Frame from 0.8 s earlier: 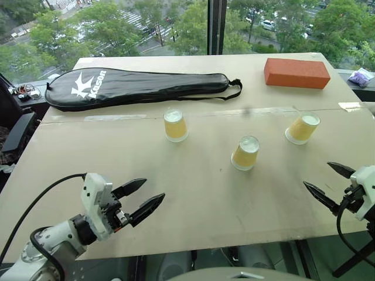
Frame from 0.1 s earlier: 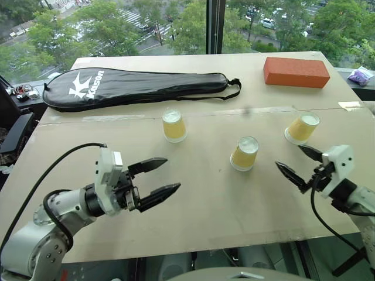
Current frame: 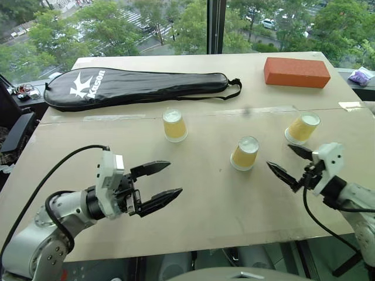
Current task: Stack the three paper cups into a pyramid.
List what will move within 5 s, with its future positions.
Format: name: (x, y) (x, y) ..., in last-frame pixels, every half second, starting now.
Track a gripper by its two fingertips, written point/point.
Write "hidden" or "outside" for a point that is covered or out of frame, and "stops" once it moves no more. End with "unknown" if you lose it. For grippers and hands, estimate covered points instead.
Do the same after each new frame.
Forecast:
yellow paper cup: (245, 153) (247, 150) (254, 144) (257, 140) (259, 145) (258, 145) (259, 145) (262, 145) stops
yellow paper cup: (175, 125) (175, 125) (175, 125) (175, 125) (179, 125) (184, 122) (200, 115) (229, 137) (237, 147) (238, 152) (239, 155)
left gripper: (171, 163)/(183, 188) (170, 168)/(183, 195) (167, 169)/(181, 195) (158, 161)/(174, 183) (155, 132)/(174, 143) (178, 118)/(192, 130) (197, 115)/(208, 123) (227, 137)/(236, 146) (232, 143)/(240, 156) (229, 143)/(238, 161) (212, 151)/(221, 173)
right gripper: (287, 145)/(266, 162) (264, 143)/(249, 155) (260, 138)/(248, 147) (264, 134)/(249, 147) (277, 146)/(259, 167) (279, 160)/(260, 188) (289, 167)/(265, 194) (300, 176)/(273, 200) (305, 173)/(275, 195) (307, 167)/(277, 188) (313, 153)/(284, 171)

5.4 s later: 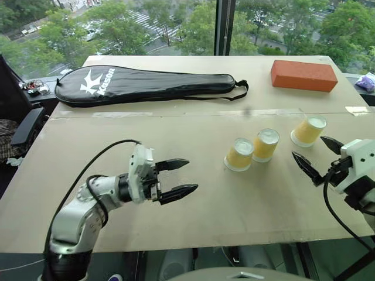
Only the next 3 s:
yellow paper cup: (308, 131) (305, 129) (305, 127) (297, 120) (265, 126) (261, 129) (263, 128)
left gripper: (190, 162)/(199, 186) (188, 166)/(198, 192) (192, 158)/(204, 190) (183, 159)/(197, 188) (174, 162)/(186, 188) stops
right gripper: (320, 136)/(291, 151) (326, 123)/(299, 130) (317, 117)/(298, 121) (312, 107)/(290, 117) (277, 109)/(259, 128) (272, 111)/(256, 133) (278, 107)/(261, 133)

